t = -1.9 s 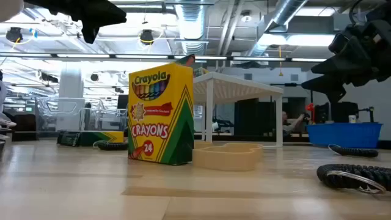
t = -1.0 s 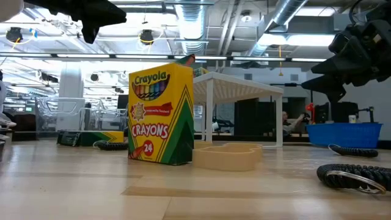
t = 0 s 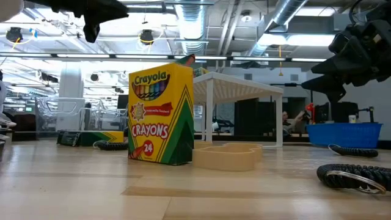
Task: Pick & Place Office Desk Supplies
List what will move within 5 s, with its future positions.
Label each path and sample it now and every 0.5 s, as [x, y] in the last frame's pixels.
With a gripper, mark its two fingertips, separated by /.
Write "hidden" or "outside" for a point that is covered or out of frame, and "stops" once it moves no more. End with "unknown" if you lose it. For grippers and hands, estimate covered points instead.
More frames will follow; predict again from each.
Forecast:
robot's left gripper: [129, 13]/[129, 8] outside outside outside outside outside [128, 7]/outside [67, 17]/outside [18, 5]/outside outside outside
robot's right gripper: [310, 73]/[301, 87] [310, 74]/[301, 87] [310, 74]/[301, 87] [311, 0]/[299, 24] outside outside outside outside stops

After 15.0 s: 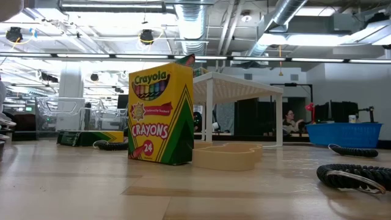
robot's right gripper: outside outside outside outside outside outside outside outside outside [316, 2]/[319, 21] [253, 80]/[261, 91]

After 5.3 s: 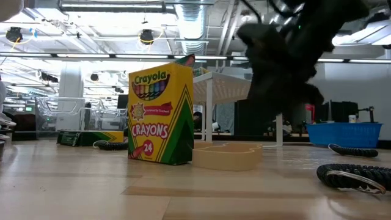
tan plastic cookie cutter: [227, 156] [229, 156] [248, 138] [288, 110] [364, 66] hidden hidden hidden hidden hidden hidden
robot's right gripper: [250, 118]/[260, 125] [253, 153]/[263, 156] [260, 150]/[261, 150] [289, 76]/[289, 76] [371, 17]/[371, 17] outside outside outside outside outside outside

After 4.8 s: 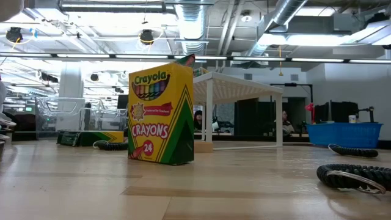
robot's left gripper: outside outside outside [149, 50]/[142, 39] [146, 104]/[140, 99] [145, 121]/[136, 120] [151, 145]/[143, 148] [154, 146]/[154, 146] [155, 67]/[155, 67] outside outside
robot's right gripper: outside outside [367, 16]/[378, 33] [343, 2]/[354, 21] outside/[358, 13] outside/[344, 17] outside/[344, 16] outside/[344, 15] outside/[333, 11] outside outside

